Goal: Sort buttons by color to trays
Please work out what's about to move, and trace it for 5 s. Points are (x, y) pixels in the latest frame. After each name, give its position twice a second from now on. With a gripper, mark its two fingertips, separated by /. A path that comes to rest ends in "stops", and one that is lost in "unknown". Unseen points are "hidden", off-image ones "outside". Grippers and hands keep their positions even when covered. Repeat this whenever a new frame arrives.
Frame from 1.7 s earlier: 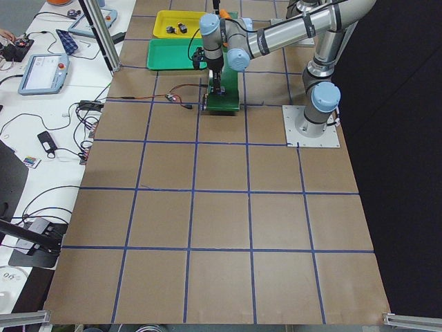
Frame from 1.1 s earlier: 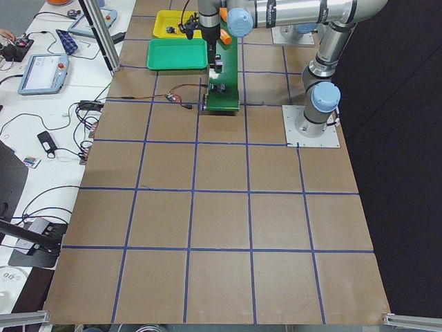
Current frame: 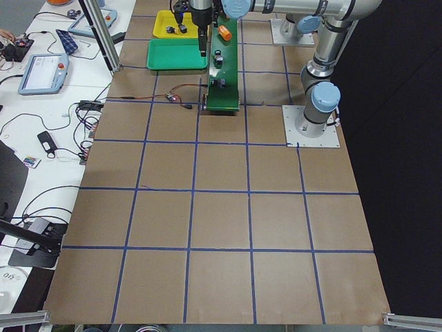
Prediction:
black push button with green cap: (218, 58) (218, 56) (218, 54) (218, 52) (219, 49) (219, 47) (219, 45) (219, 44) (218, 42) hidden hidden
black push button with green cap: (218, 82) (218, 80) (218, 77) (218, 75) (218, 73) (218, 71) (218, 69) (218, 67) (218, 65) (218, 63) (218, 61)
orange cylinder: (224, 33) (224, 31) (224, 29) (224, 27) (224, 26) (224, 24) (224, 22) (224, 20) (224, 18) stops
robot's right gripper: (217, 28)/(225, 20) (216, 29)/(227, 22) (214, 37)/(227, 31) (211, 46)/(225, 41) (207, 50)/(222, 46) (209, 51)/(223, 47) (208, 48)/(222, 43) (212, 49)/(225, 44) (217, 49)/(223, 46) (212, 43)/(218, 41) (201, 34)/(207, 31)

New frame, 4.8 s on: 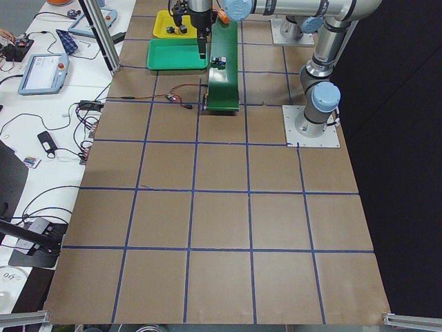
black push button with green cap: (218, 62) (218, 59) (218, 57) (218, 54) (218, 52) (218, 50) (218, 47) (213, 43) (198, 35) (185, 34) (177, 52)
orange cylinder: (223, 16) (223, 14) (223, 12) (222, 10) hidden hidden hidden hidden hidden (218, 6) (218, 6)
robot's right gripper: (204, 35)/(210, 33) (194, 34)/(199, 32) (191, 34)/(202, 29) (206, 40)/(214, 31) (215, 46)/(219, 35) (220, 53)/(224, 42) (224, 52)/(226, 46) (219, 49)/(221, 44) (198, 41)/(200, 38) (188, 33)/(190, 30) (188, 33)/(192, 26)

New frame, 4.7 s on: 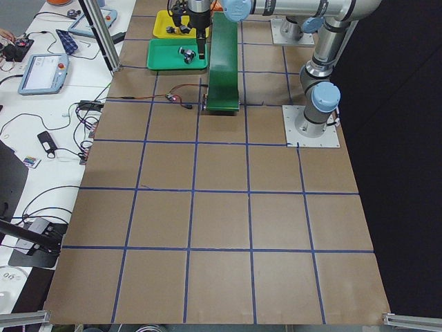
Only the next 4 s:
black push button with green cap: (184, 52) (172, 52) (163, 53) stops
robot's right gripper: (188, 33)/(191, 28) (187, 32)/(192, 25) (193, 27)/(198, 19) (208, 24)/(211, 13) (209, 13)/(212, 2) (214, 6)/outside (216, 2)/outside (218, 1)/outside outside

